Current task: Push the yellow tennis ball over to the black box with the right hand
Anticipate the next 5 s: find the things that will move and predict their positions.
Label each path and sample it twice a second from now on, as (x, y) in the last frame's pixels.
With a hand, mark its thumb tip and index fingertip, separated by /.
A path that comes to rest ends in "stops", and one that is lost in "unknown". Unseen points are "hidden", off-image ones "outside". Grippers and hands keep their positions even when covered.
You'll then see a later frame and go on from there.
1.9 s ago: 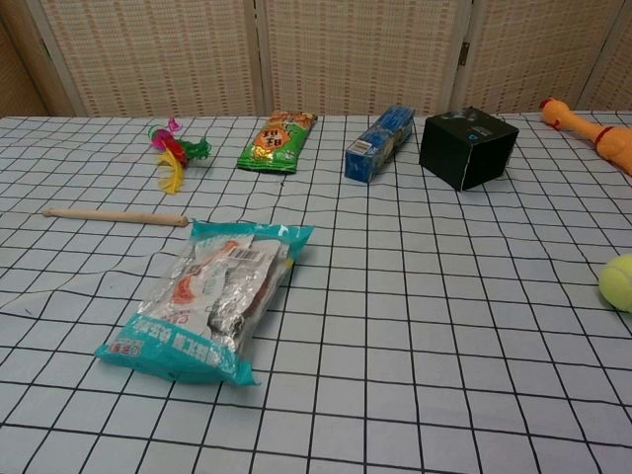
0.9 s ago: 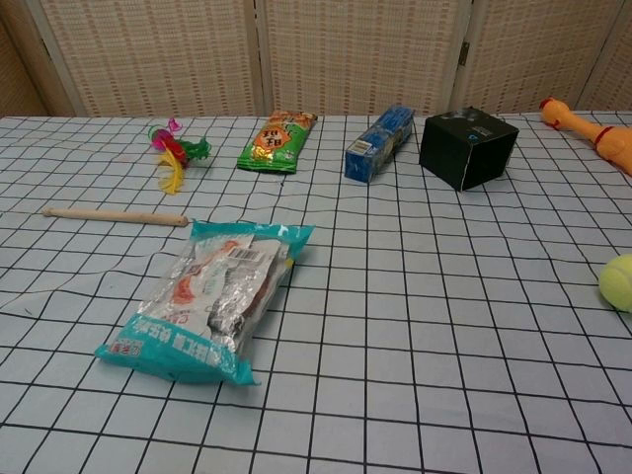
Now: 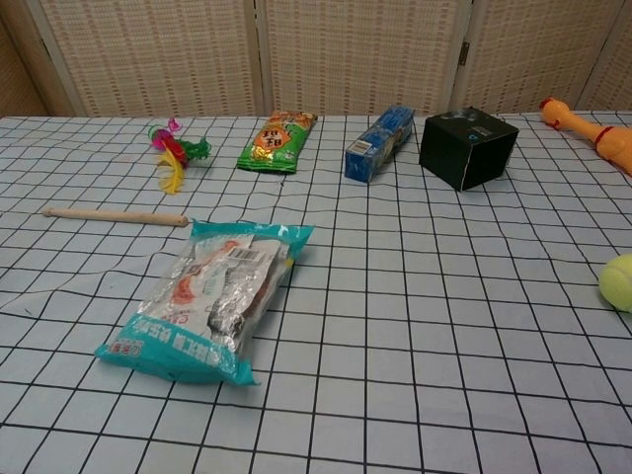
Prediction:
yellow tennis ball: (627, 283) (627, 283) (627, 283) (618, 270) (608, 255) (593, 239) (581, 226) (576, 220) (572, 211) (560, 203) (557, 197)
right robot hand: outside outside outside outside (630, 277)/(629, 272) (624, 266)/(619, 263) (608, 257)/(602, 254) (610, 250)/(603, 247) (604, 242)/(598, 238) (590, 223)/(584, 221) (587, 219)/(581, 218)

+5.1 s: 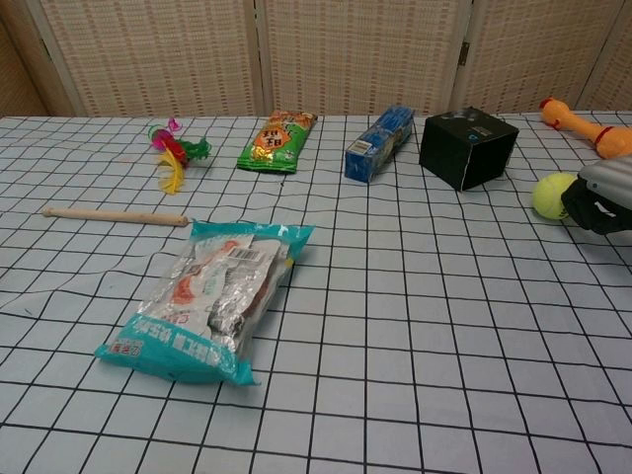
yellow tennis ball: (557, 196) (552, 189) (546, 184) (545, 183) (546, 183) (546, 183) (545, 182) (536, 179) (530, 176) stops
right robot hand: (588, 219)/(582, 218) (578, 212)/(572, 210) (559, 205)/(553, 203) (579, 203)/(572, 200) (604, 192)/(598, 189) (607, 186)/(600, 183) (599, 189)/(592, 186) (582, 192)/(575, 189) (573, 189)/(566, 186) (581, 184)/(572, 182) (570, 186)/(555, 185)

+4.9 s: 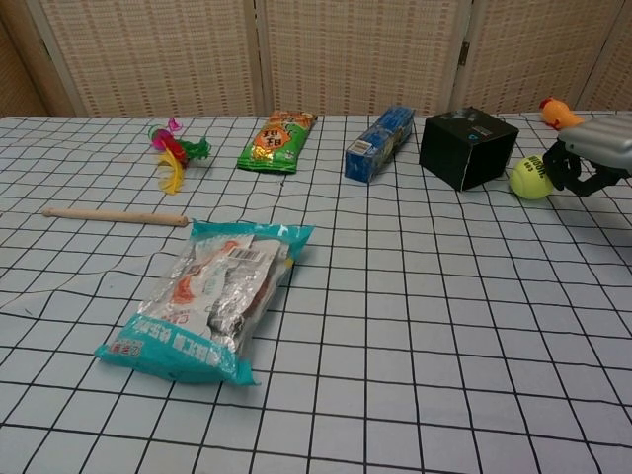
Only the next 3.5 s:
yellow tennis ball: (533, 178) (521, 170) (502, 160) (499, 159) (495, 157) hidden hidden hidden
right robot hand: (573, 185)/(559, 187) (558, 194)/(539, 181) (550, 210)/(508, 155) (545, 212)/(503, 155) (533, 209)/(493, 151) (531, 206)/(492, 146) (552, 202)/(524, 157) (585, 199)/(573, 179)

